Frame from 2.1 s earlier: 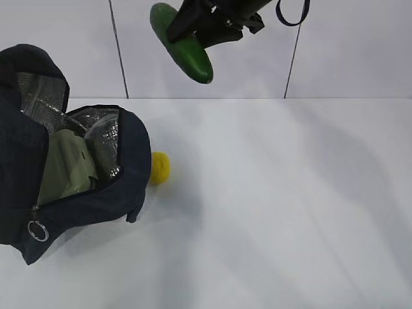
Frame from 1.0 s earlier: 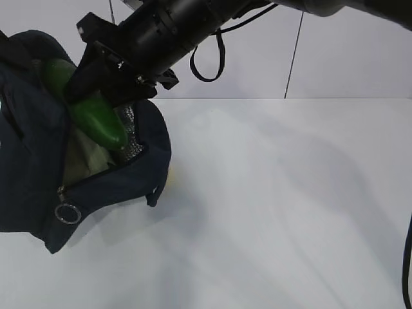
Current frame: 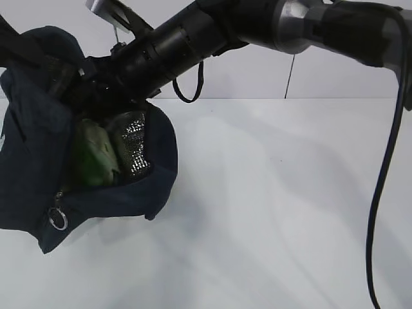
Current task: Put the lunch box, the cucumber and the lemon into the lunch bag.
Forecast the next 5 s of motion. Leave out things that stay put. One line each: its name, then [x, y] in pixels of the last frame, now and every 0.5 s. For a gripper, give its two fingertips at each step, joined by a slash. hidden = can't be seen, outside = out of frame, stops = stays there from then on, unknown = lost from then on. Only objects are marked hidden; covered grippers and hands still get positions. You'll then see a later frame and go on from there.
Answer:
green cucumber: [84, 149] [68, 158] [53, 167] [39, 170] [31, 168] [14, 175] [16, 175] stops
yellow lemon: hidden hidden [158, 168] [158, 168] [158, 168] [158, 168] [158, 168] [158, 168] [160, 167] [162, 166] [159, 146]
navy lunch bag: [80, 143] [75, 146] [69, 150] [63, 150] [58, 149] [47, 157] [49, 157] stops
pale green lunch box: [93, 156] [84, 158] [75, 160] [64, 161] [59, 161] [43, 169] [47, 169] stops
robot's left gripper: [36, 59]/[36, 59] [33, 70]/[33, 70] [15, 69]/[15, 69] [6, 67]/[6, 67] outside outside stops
robot's right gripper: [61, 112]/[89, 114] [66, 122]/[95, 123] [108, 93]/[135, 91] [150, 81]/[176, 78] [158, 128]/[182, 124] [155, 146]/[178, 143] [144, 154]/[167, 152] [146, 165]/[169, 161] [147, 166]/[170, 162] [150, 167]/[167, 164] [148, 155]/[164, 152]

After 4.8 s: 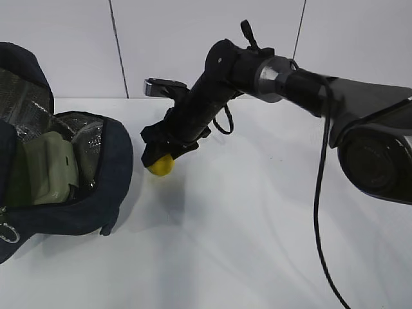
green cucumber: [18, 175] [18, 175] [23, 173] [39, 164] [53, 162] [50, 165] [40, 169] [41, 166] stops
yellow lemon: [160, 162] [156, 123] [121, 69] [77, 74] [74, 105] [83, 152] [98, 184] [105, 178] [104, 177] [102, 178] [95, 176]
navy lunch bag: [50, 158] [50, 158] [54, 154] [64, 146] [73, 143] [72, 146] [66, 149] [66, 145] [65, 143] [65, 142] [61, 137]
pale green lunch box: [49, 171] [49, 170] [55, 167] [68, 159] [83, 157] [80, 160] [70, 163] [69, 160] [68, 158] [68, 157] [67, 155]
robot's left gripper: outside outside outside outside [14, 53]/[14, 53] [16, 56]/[16, 56] [8, 65]/[8, 65] [8, 61]/[8, 61] stops
robot's right gripper: [148, 163]/[164, 160] [146, 126]/[163, 123] [108, 61]/[129, 67] [63, 63]/[86, 70] [51, 76]/[74, 80] [52, 90]/[82, 93] [109, 93]/[137, 89] [139, 119]/[165, 121] [127, 140]/[151, 146] [135, 143]/[142, 145] [134, 138]/[134, 138]

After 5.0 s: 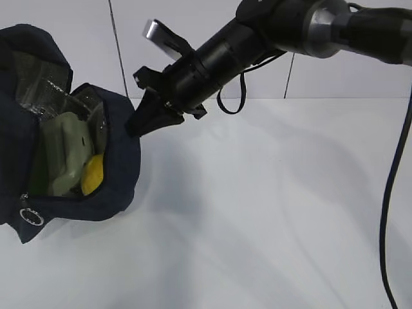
green cucumber: [39, 164] hidden hidden hidden [150, 157] [165, 148] hidden hidden hidden hidden hidden
yellow lemon: [94, 176] hidden hidden hidden [153, 207] [166, 202] [180, 207] [194, 217] [202, 224] hidden hidden
navy lunch bag: [61, 136] [64, 124] [92, 137] [126, 149] [152, 152] [166, 142] [179, 145] [191, 156] [199, 162] [201, 163] [203, 163]
pale green lunch box: [66, 154] hidden hidden hidden hidden hidden hidden hidden [200, 171] stops
robot's left gripper: [7, 62]/[7, 62] [13, 68]/[13, 68] [56, 90]/[56, 90] [87, 113]/[87, 113] [132, 129]/[132, 129] [146, 117]/[146, 117] [139, 98]/[139, 98] [161, 129]/[161, 129] [164, 131]/[164, 131] [167, 134]/[167, 134] [168, 136]/[168, 136]
robot's right gripper: [131, 133]/[131, 133] [101, 67]/[101, 67] [135, 66]/[135, 66] [176, 84]/[177, 84] [204, 113]/[204, 113] [204, 115]/[204, 115] [215, 94]/[215, 94] [232, 98]/[232, 98] [238, 112]/[238, 112] [234, 118]/[234, 118] [232, 119]/[232, 119]

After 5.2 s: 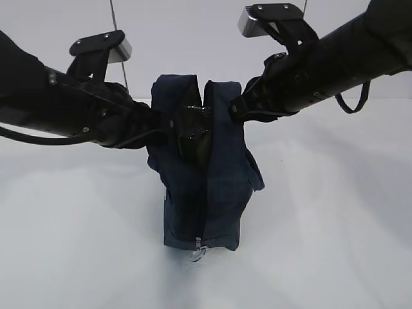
robot's left gripper: [168, 134]/[168, 134] [167, 133]/[168, 133] [166, 129]/[166, 129] [162, 130]/[162, 130] [163, 129]/[164, 129] [149, 119]/[179, 119] [137, 136]/[168, 129] [144, 153]/[169, 141] [162, 184]/[186, 170] [169, 167]/[192, 153] [172, 165]/[189, 154]
robot's right gripper: [232, 116]/[233, 116] [227, 119]/[238, 114] [208, 114]/[228, 105] [238, 140]/[256, 128] [254, 204]/[271, 185] [257, 230]/[273, 210] [254, 254]/[270, 234] [261, 260]/[278, 240] [261, 260]/[278, 239] [260, 266]/[277, 246] [259, 266]/[276, 246]

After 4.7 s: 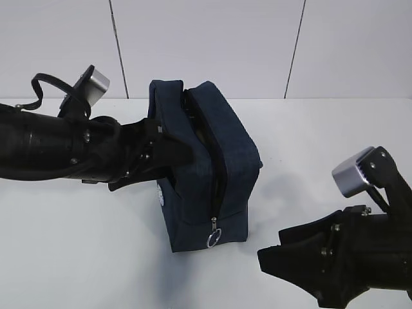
robot's left gripper: [169, 167]/[191, 153] [173, 166]/[190, 156] [176, 168]/[192, 158] [181, 175]/[199, 168] [179, 173]/[194, 167] [186, 171]/[187, 171] [189, 169]/[190, 169] stops
robot's right gripper: [259, 266]/[276, 246] [259, 266]/[276, 246] [259, 266]/[276, 246] [258, 272]/[275, 251] [256, 270]/[273, 250] [254, 273]/[269, 251] [230, 270]/[244, 253] [219, 263]/[233, 250] [209, 253]/[224, 241] [207, 239]/[220, 230] [213, 235]/[217, 233]

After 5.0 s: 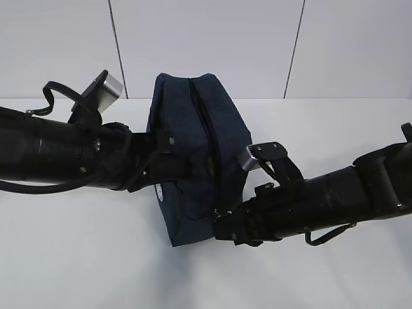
robot's right gripper: [213, 235]/[217, 233] [215, 247]/[215, 247] [215, 258]/[216, 258] [203, 242]/[218, 234] [209, 236]/[215, 233] [213, 237]/[214, 237] [218, 237]/[218, 237] [223, 251]/[223, 251] [224, 247]/[224, 247] [222, 231]/[222, 231] [219, 220]/[219, 219]

